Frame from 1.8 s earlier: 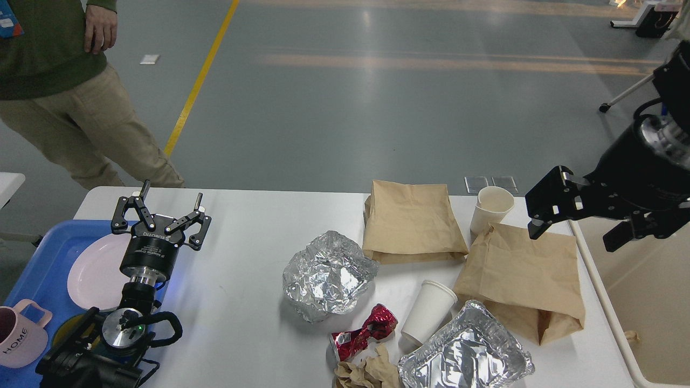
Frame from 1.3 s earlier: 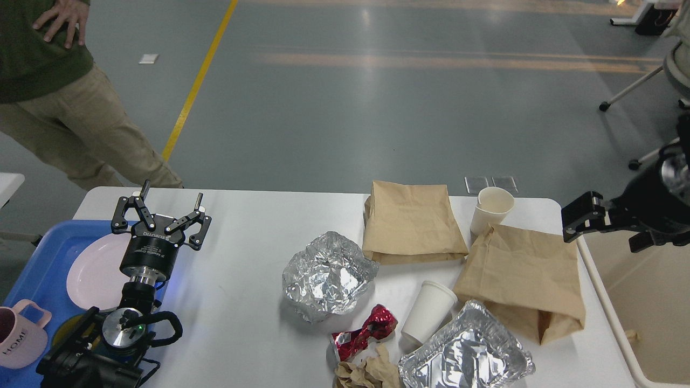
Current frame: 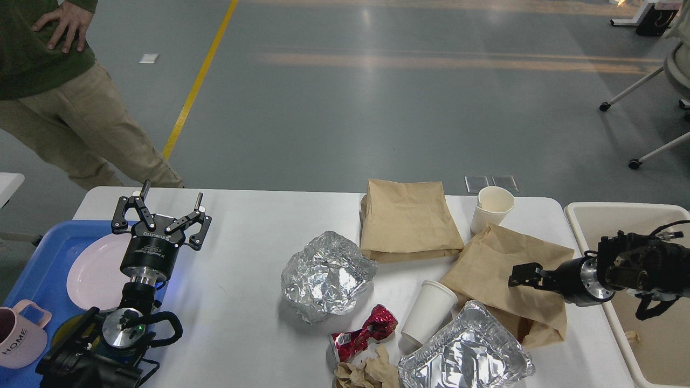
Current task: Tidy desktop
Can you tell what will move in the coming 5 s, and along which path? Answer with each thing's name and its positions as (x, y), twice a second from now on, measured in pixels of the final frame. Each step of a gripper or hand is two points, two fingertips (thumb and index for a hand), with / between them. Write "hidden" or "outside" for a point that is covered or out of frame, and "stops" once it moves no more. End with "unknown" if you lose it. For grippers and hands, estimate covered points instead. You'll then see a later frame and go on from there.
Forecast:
brown paper bag: (510, 285) (512, 293) (525, 301) (545, 283) (592, 258) (661, 229) (673, 261) (663, 291) (653, 324) (647, 347) (646, 350)
robot's right gripper: (511, 279)/(548, 293) (531, 305)/(532, 306) (545, 308)/(545, 308) (577, 288)/(577, 288) (630, 262)/(630, 262) outside outside (688, 331)/(688, 331) (651, 322)/outside (668, 298)/outside (599, 234)/(658, 250)

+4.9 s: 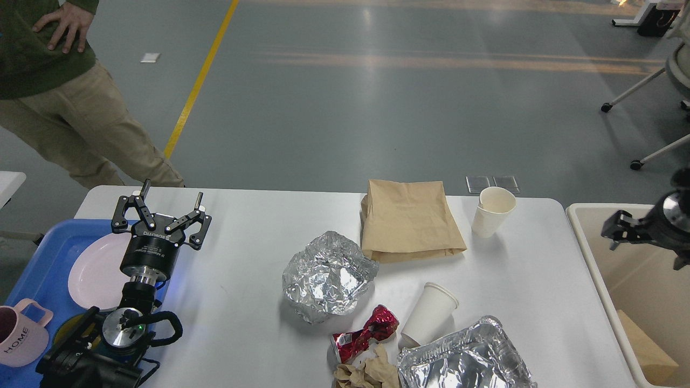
robot's right gripper: (611, 241)/(670, 258) (539, 221)/(607, 225) (499, 213)/(566, 216) (420, 189)/(472, 186) (361, 211)/(402, 210) (352, 224)/(391, 232) (382, 223)/(405, 254) (397, 223)/(410, 256) (405, 231)/(408, 245) (405, 238)/(405, 238) (408, 236)/(408, 236)

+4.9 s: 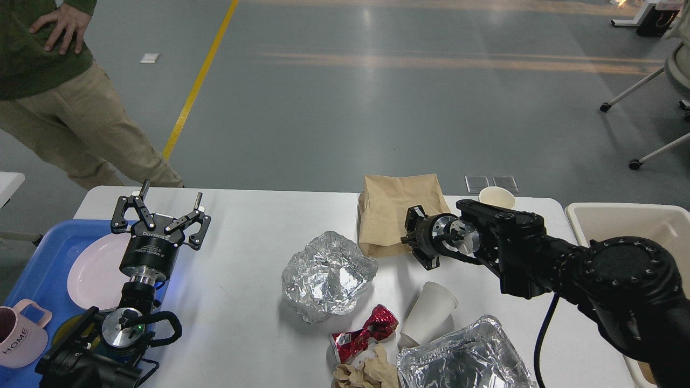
brown paper bag: (404, 214) (399, 207) (468, 192) (538, 219) (598, 240) (635, 286) (673, 333) (665, 334) (658, 330) stops
robot's right gripper: (407, 238)/(407, 238) (410, 189)/(410, 189) (474, 166)/(474, 166) (559, 202)/(559, 202) outside outside outside (650, 321)/outside (651, 309)/outside (594, 262)/(646, 284) (494, 235)/(555, 243)

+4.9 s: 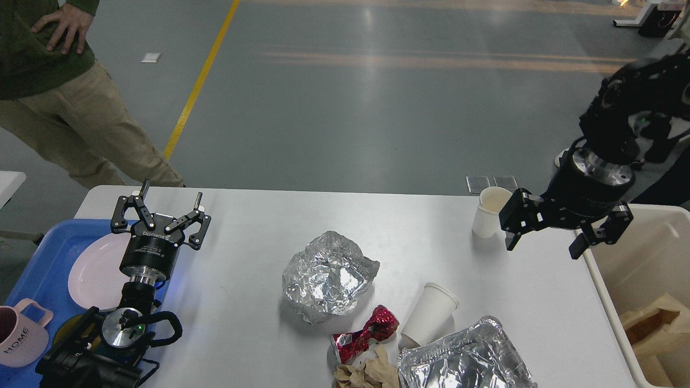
aluminium foil tray: (466, 366) (466, 366) (466, 366) (466, 366) (466, 366) (466, 367) (478, 368) (514, 337) (548, 299) (607, 268) (672, 260)
robot's right gripper: (506, 244)/(565, 251) (484, 214)/(548, 224) (478, 259)/(536, 273) (453, 313)/(490, 342) (450, 318)/(474, 344) (456, 335)/(461, 340) (457, 337)/(457, 337) (474, 298)/(474, 298) (496, 232)/(496, 232) (538, 203)/(538, 203) (668, 198)/(668, 198)

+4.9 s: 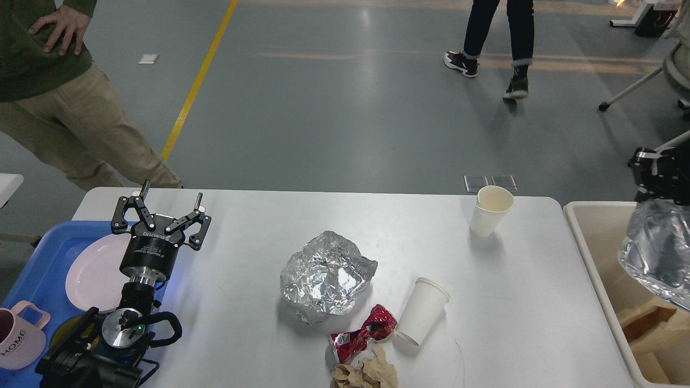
brown paper bag: (658, 325) (658, 325) (656, 330) (648, 326) (634, 311) (631, 320) (630, 323) stops
aluminium foil tray: (671, 251) (677, 293) (675, 312) (663, 320) (647, 330) (634, 315) (630, 302) (627, 291) (627, 290) hidden hidden
robot's right gripper: (649, 194)/(649, 194) outside (671, 271)/(671, 271) (632, 284)/(670, 308) (627, 268)/(671, 295) (617, 249)/(666, 271) (549, 220)/(606, 232) (461, 223)/(525, 227) (428, 225)/(486, 233) (352, 244)/(390, 270) (346, 258)/(376, 286)

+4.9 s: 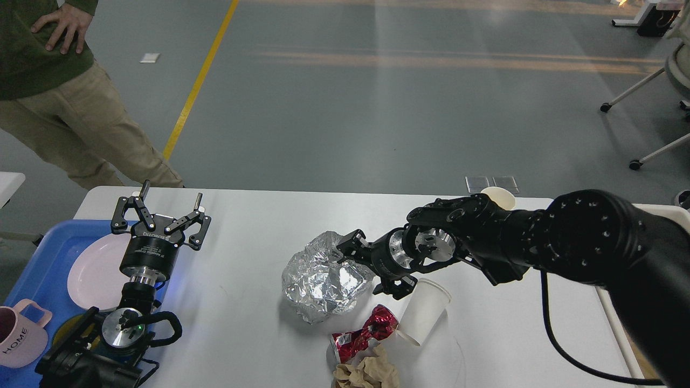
crumpled foil sheet: (329, 277) (329, 277) (329, 277) (328, 276) (325, 266) (343, 233) (418, 197) (517, 186) (656, 217) (678, 287) (659, 320)
human hand: (30, 30)/(46, 50) (30, 29)/(46, 49) (34, 26)/(50, 44) (55, 13)/(70, 27) (59, 4)/(74, 13) (27, 7)/(37, 13) (1, 13)/(4, 15) outside outside outside outside
robot's right gripper: (343, 259)/(375, 286) (354, 266)/(384, 292) (357, 276)/(372, 290) (364, 286)/(364, 286) (366, 286)/(366, 286) (378, 243)/(378, 243) (495, 181)/(495, 181) (579, 176)/(579, 176) outside outside outside

